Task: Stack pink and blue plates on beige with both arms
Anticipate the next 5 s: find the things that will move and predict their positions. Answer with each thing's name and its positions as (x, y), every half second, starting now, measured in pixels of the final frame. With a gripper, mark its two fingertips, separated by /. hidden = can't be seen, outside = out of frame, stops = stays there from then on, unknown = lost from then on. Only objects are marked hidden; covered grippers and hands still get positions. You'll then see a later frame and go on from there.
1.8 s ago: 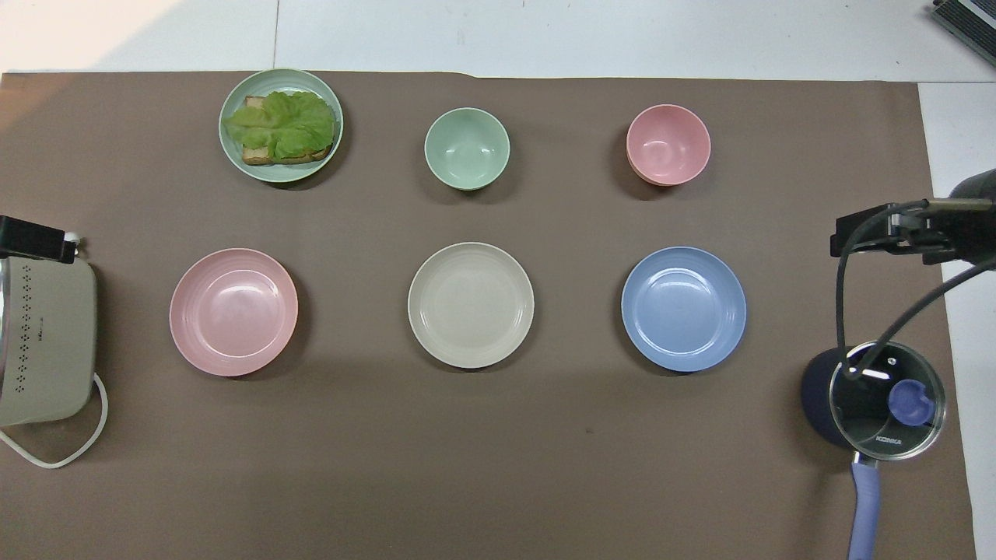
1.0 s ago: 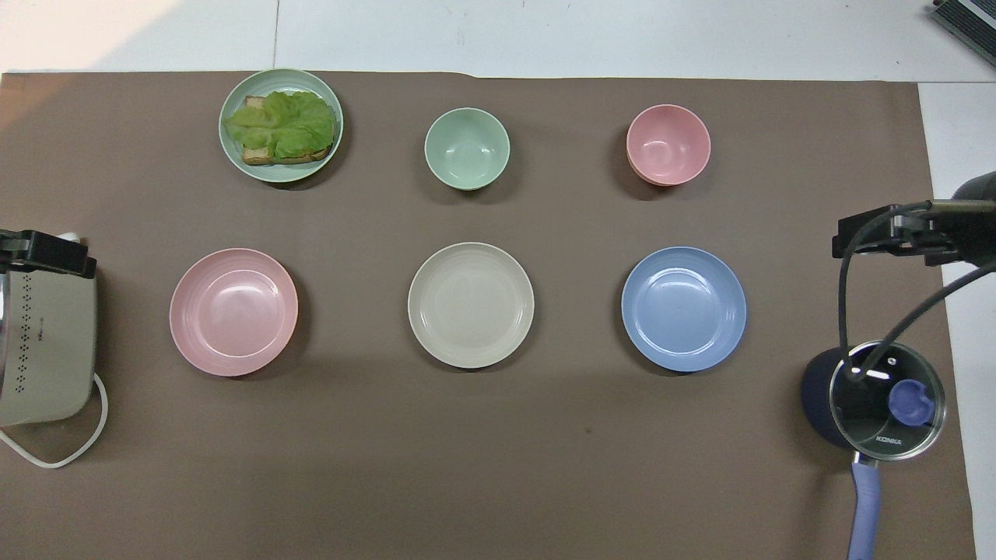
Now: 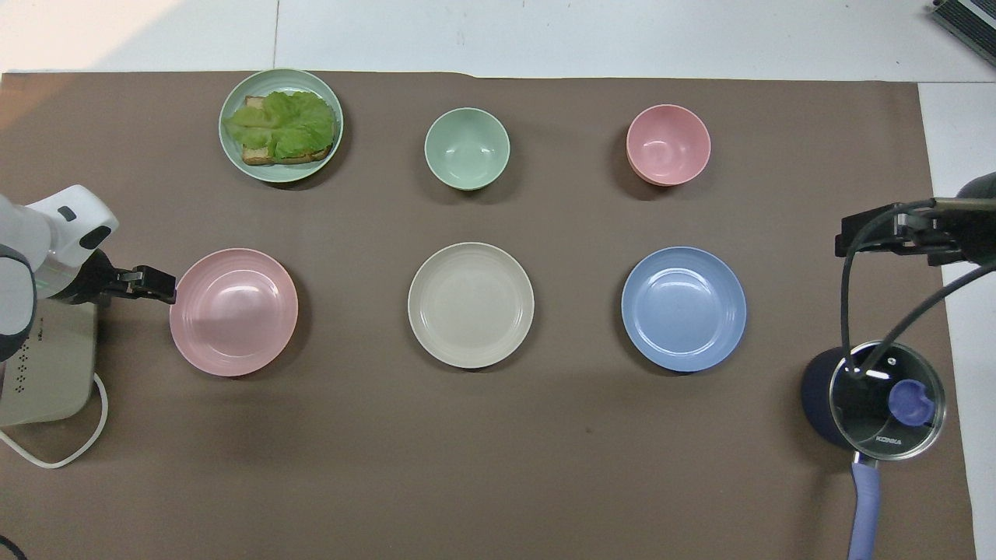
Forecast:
pink plate: (233, 311) (233, 311) (233, 311) (239, 319) (252, 323) (334, 314) (429, 308) (465, 305) stops
robot's left gripper: (169, 295)/(107, 298) (196, 309)/(139, 324) (205, 330)/(157, 349) (188, 339)/(182, 342) (182, 347)/(179, 348) (266, 342)/(263, 344) (392, 339)/(389, 341) (415, 324)/(405, 330) (384, 296)/(332, 320) (227, 267)/(163, 277) (111, 235)/(33, 237)
robot's right gripper: (939, 254)/(846, 246) (939, 255)/(846, 247) (939, 255)/(846, 247) (939, 255)/(846, 247) (939, 255)/(846, 247) (939, 251)/(846, 242) (937, 250)/(845, 242) (934, 241)/(843, 233) (908, 248)/(823, 240) (826, 267)/(761, 262) (799, 297)/(748, 290)

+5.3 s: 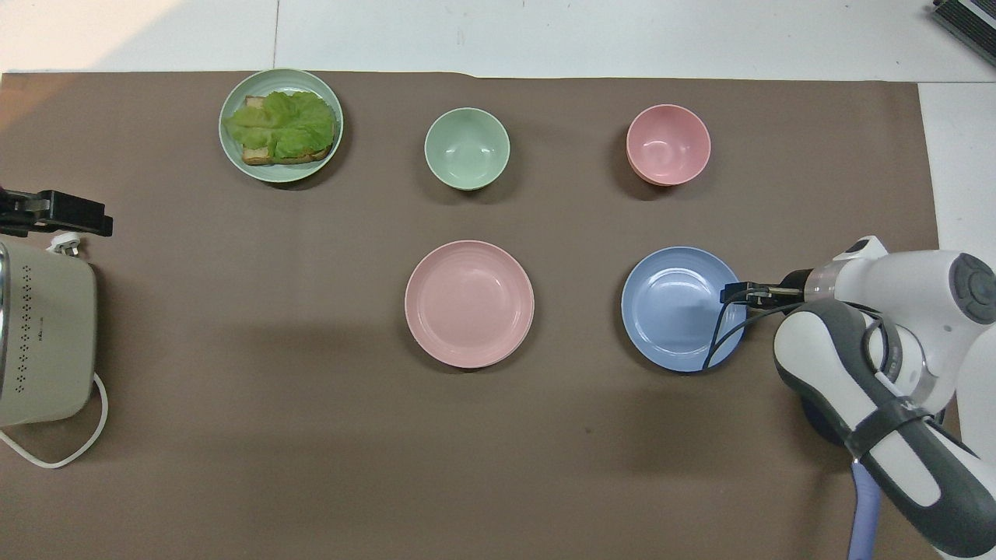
blue plate: (683, 308) (680, 310) (655, 290) (529, 273) (479, 284) (472, 292) (470, 302) stops
robot's left gripper: (102, 225)/(23, 227) (87, 214)/(4, 213) (82, 218)/outside (83, 218)/outside (83, 218)/outside (83, 218)/outside (84, 221)/outside (87, 234)/(3, 231) stops
robot's right gripper: (783, 305)/(742, 299) (759, 310)/(752, 309) (734, 295)/(732, 295) (595, 281)/(593, 280) (553, 300)/(551, 299) (557, 303)/(541, 299) (580, 305)/(528, 291) (708, 255)/(646, 240) (846, 252)/(775, 229) (949, 256)/(856, 235) (937, 253)/(843, 236)

